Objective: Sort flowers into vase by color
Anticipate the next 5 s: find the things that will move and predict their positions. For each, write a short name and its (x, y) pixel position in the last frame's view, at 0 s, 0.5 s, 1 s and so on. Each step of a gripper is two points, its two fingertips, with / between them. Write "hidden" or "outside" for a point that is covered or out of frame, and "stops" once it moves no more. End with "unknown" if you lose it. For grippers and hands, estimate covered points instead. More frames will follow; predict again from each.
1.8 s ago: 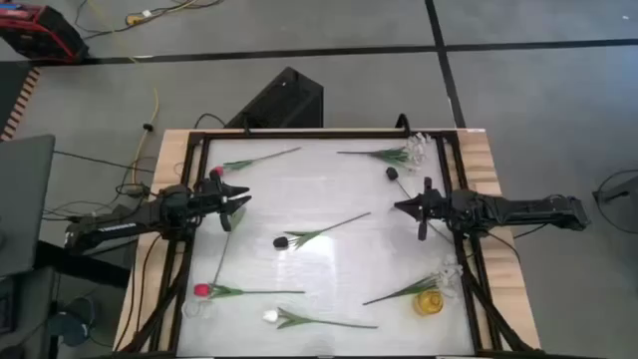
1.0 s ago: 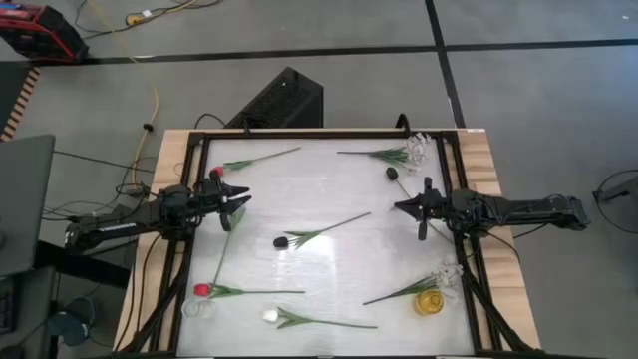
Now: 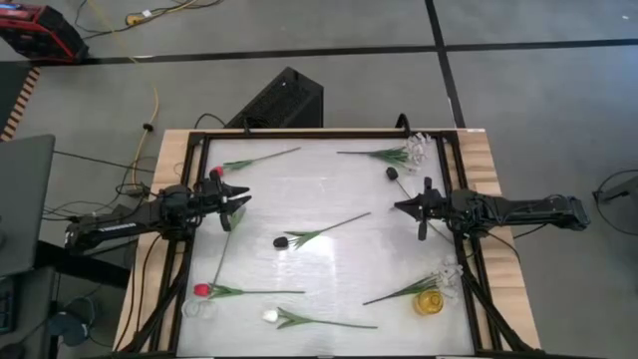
red tulip: (253, 162) (253, 162) (253, 162) (253, 162) (253, 162) (253, 162) (253, 162) (253, 162) (253, 163) (263, 170) (275, 175)
robot's left gripper: (250, 190)/(252, 197) (250, 190)/(252, 197) (250, 190)/(252, 196) (249, 187)/(251, 193) (266, 190)/(268, 196) (265, 158)/(268, 164) (271, 152)/(275, 160) (266, 150)/(271, 159) (265, 159)/(266, 161) (273, 170)/(273, 170) (286, 181)/(286, 181)
robot's right gripper: (394, 206)/(395, 204) (394, 206)/(395, 204) (394, 206)/(395, 204) (395, 199)/(395, 198) (390, 203)/(390, 201) (381, 211)/(381, 209) (377, 218)/(377, 216) stops

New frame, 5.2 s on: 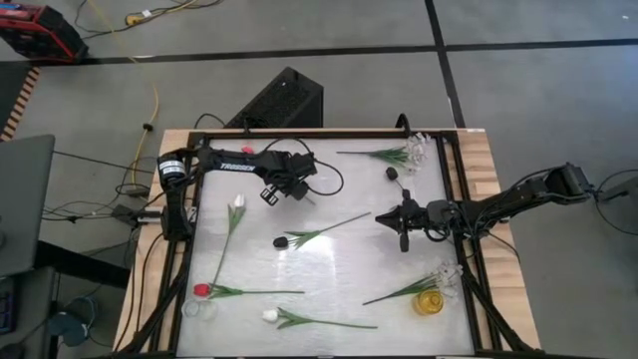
red tulip: (278, 176) (280, 177) (280, 177) (280, 177) (280, 176) (281, 176) (281, 176) (294, 175) (362, 173) (386, 224) (399, 248)
robot's left gripper: (288, 182)/(287, 183) (292, 165)/(290, 173) (285, 165)/(293, 167) (281, 177)/(288, 172) (279, 177)/(285, 172) (282, 185)/(288, 181) (282, 189)/(282, 189) (296, 180)/(296, 180) (354, 189)/(354, 189) (381, 236)/(381, 236) (406, 270)/(406, 270)
robot's right gripper: (375, 219)/(375, 218) (375, 219)/(375, 217) (375, 220)/(375, 218) (380, 234)/(380, 232) (385, 237)/(385, 235) (385, 237)/(385, 235) (385, 237)/(385, 235) (385, 237)/(385, 235) (385, 237)/(385, 235) stops

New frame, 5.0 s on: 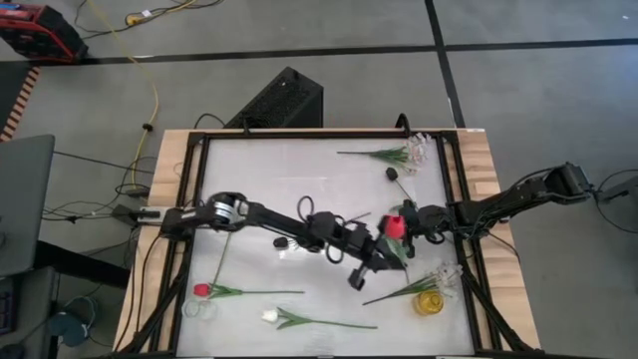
red tulip: (399, 248) (434, 263) (440, 273) (441, 275) (440, 274) (441, 275) (443, 279) (440, 280) stops
robot's left gripper: (406, 270)/(406, 270) (433, 283)/(433, 283) (439, 288)/(439, 288) (439, 290)/(439, 290) (442, 290)/(442, 290) (441, 292)/(441, 292) (440, 291)/(440, 291) (436, 288)/(434, 295) (412, 280)/(406, 293) (346, 246)/(342, 258) (315, 219)/(315, 231)

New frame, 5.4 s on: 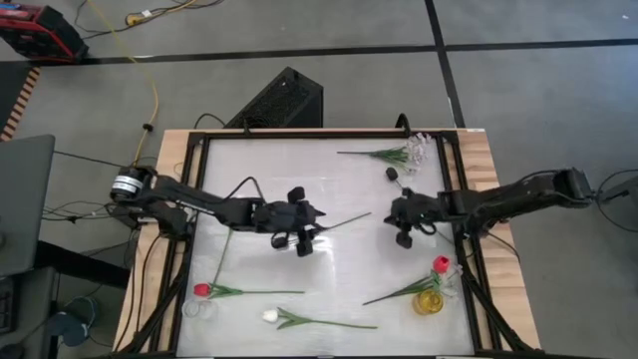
black tulip: (417, 205) (417, 205) (417, 205) (399, 192) (371, 170) (369, 179) (369, 182) (356, 183) (351, 221) (383, 275) (418, 299)
robot's left gripper: (326, 215)/(328, 227) (331, 215)/(333, 228) (333, 223)/(333, 236) (334, 220)/(335, 233) (362, 192)/(365, 204) (375, 188)/(378, 200) (377, 197)/(377, 197) (366, 184)/(366, 184) (348, 247)/(348, 247) (401, 287)/(401, 287) (428, 316)/(428, 316)
robot's right gripper: (384, 220)/(385, 218) (402, 197)/(405, 194) (401, 200)/(408, 194) (390, 176)/(391, 176) (367, 164)/(367, 163) (365, 175)/(365, 174) (366, 184)/(366, 181) (385, 192)/(383, 181) (391, 191)/(395, 183) (387, 201)/(391, 195) (388, 203)/(391, 197)

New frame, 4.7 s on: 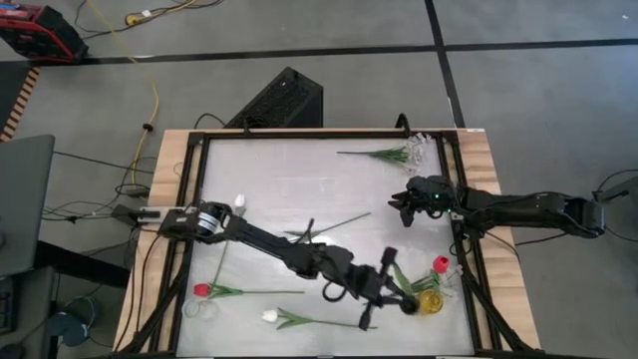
black tulip: (405, 294) (425, 302) (429, 292) (427, 287) (426, 282) (424, 277) (422, 270) (423, 266) stops
robot's left gripper: (417, 303)/(417, 303) (434, 315)/(434, 315) (437, 305)/(437, 305) (436, 306)/(436, 306) (435, 299)/(435, 299) (437, 287)/(437, 287) (436, 284)/(435, 287) (422, 272)/(418, 283) (389, 259)/(384, 269) (325, 243)/(321, 252) (305, 236)/(304, 244)

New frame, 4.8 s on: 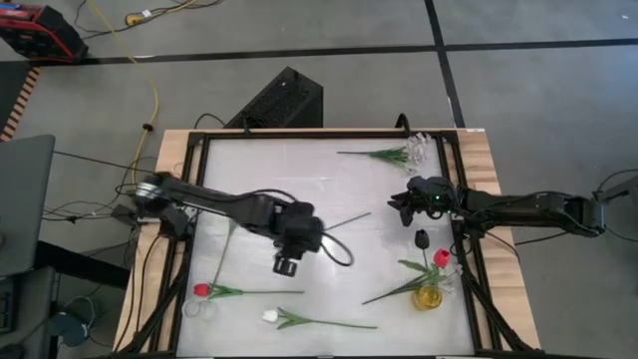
black tulip: (320, 231) (320, 231) (320, 231) (320, 231) (319, 230) (318, 219) (319, 182) (319, 197) (317, 196) (317, 199) (319, 201)
robot's left gripper: (308, 241)/(306, 248) (305, 237)/(305, 244) (303, 239)/(303, 246) (303, 239)/(302, 246) (304, 238)/(304, 245) (313, 229)/(312, 237) (308, 226)/(307, 234) (316, 207)/(316, 215) (333, 202)/(333, 211) (335, 208)/(335, 209) (342, 211)/(342, 211)
robot's right gripper: (387, 203)/(391, 198) (377, 210)/(379, 203) (348, 216)/(348, 208) (339, 229)/(337, 221) (342, 229)/(341, 224) (344, 226)/(344, 226) (345, 196)/(345, 196) (341, 208)/(341, 208) (339, 210)/(339, 210) (339, 211)/(339, 209) (344, 210)/(343, 195)

